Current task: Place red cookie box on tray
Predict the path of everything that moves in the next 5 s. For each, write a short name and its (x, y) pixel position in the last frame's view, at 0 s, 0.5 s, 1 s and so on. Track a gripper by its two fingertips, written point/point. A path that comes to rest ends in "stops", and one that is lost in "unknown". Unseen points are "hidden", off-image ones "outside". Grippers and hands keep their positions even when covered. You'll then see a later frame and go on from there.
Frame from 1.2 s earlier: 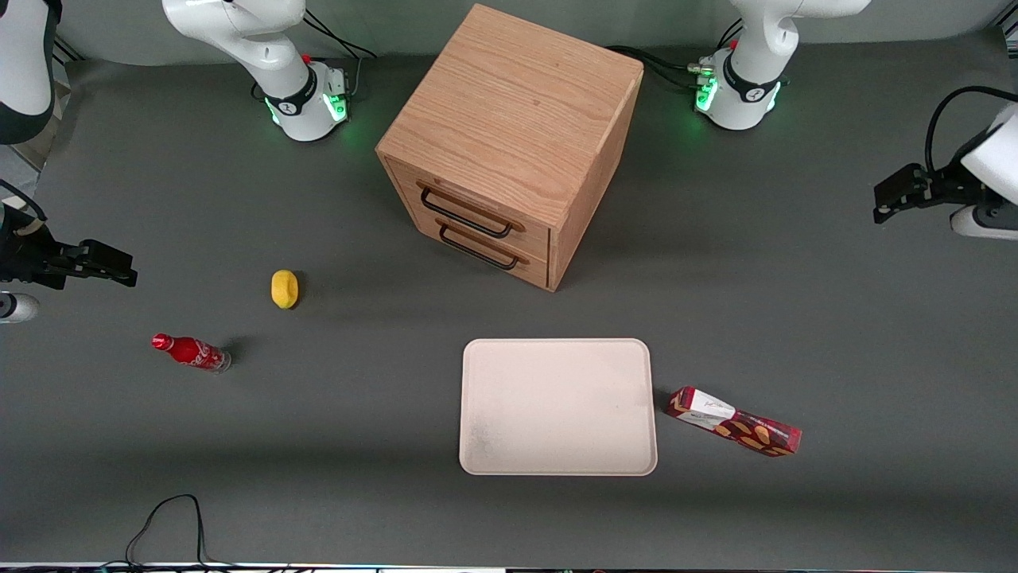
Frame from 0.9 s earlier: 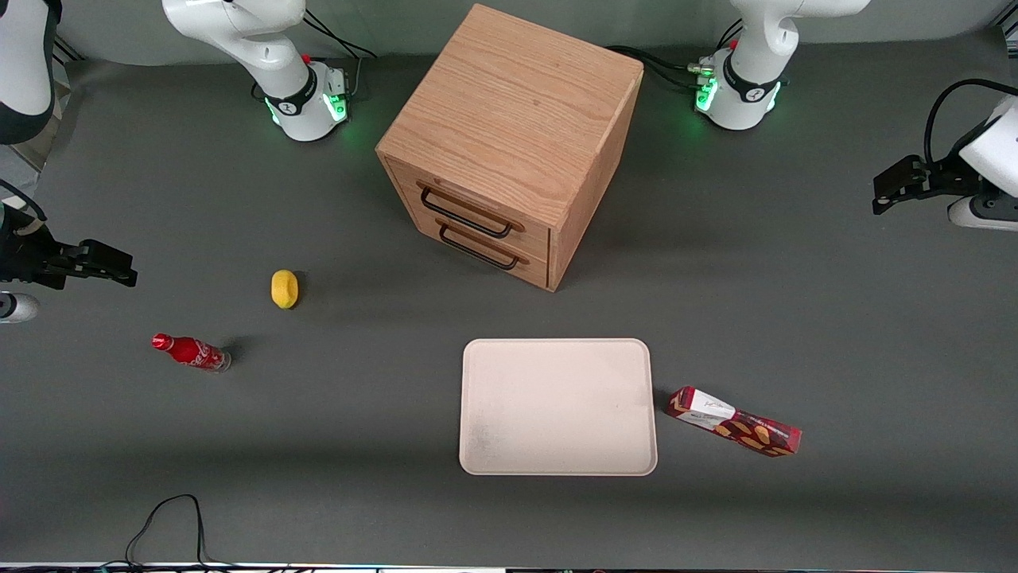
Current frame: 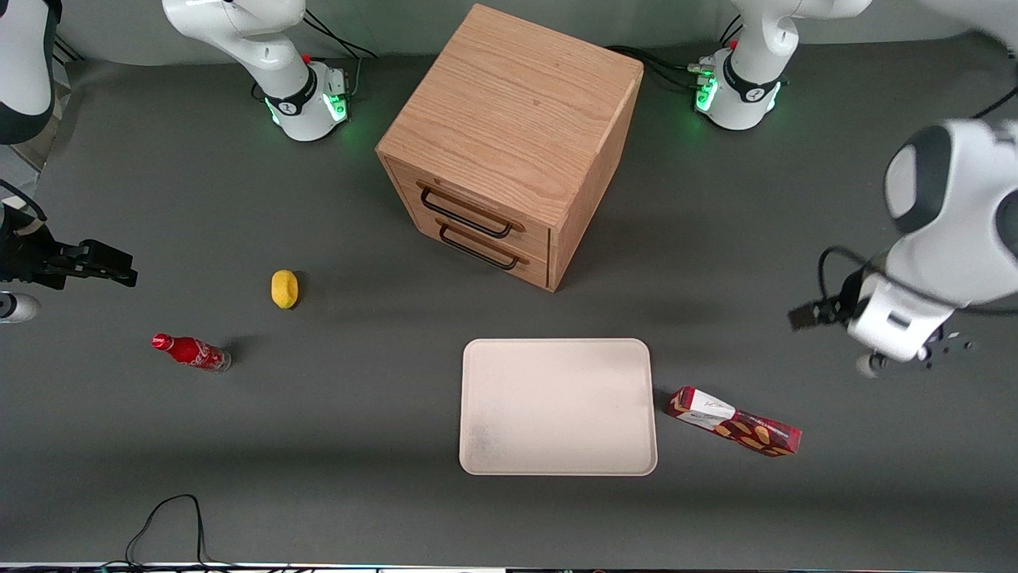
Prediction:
red cookie box: (733, 422) (733, 422) (733, 422) (732, 423) (740, 413) (757, 392) (690, 378) (651, 386) (634, 400) (635, 406) (634, 409)
right gripper: (789, 314)/(794, 328) (754, 408)/(763, 421) (747, 417)/(750, 431) (742, 416)/(738, 431) (747, 407)/(739, 421) (761, 391)/(753, 400) (694, 375)/(675, 379) (656, 382)/(632, 383) (639, 396)/(614, 396) (640, 403)/(615, 403) (643, 404)/(616, 404)

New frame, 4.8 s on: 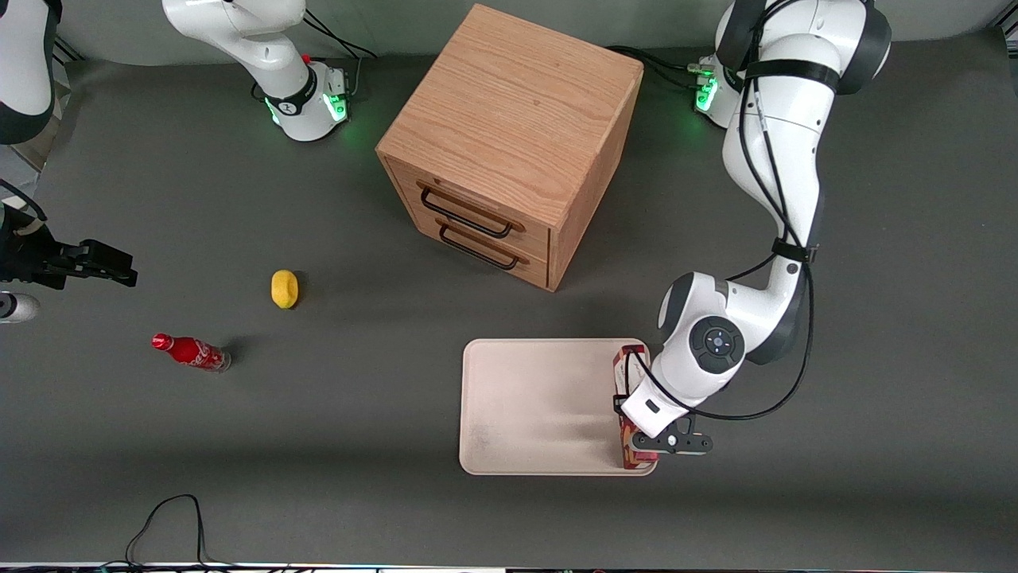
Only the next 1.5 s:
right gripper: (641, 404)/(616, 404) (646, 403)/(618, 403) (737, 346)/(729, 359) (784, 317)/(787, 336)

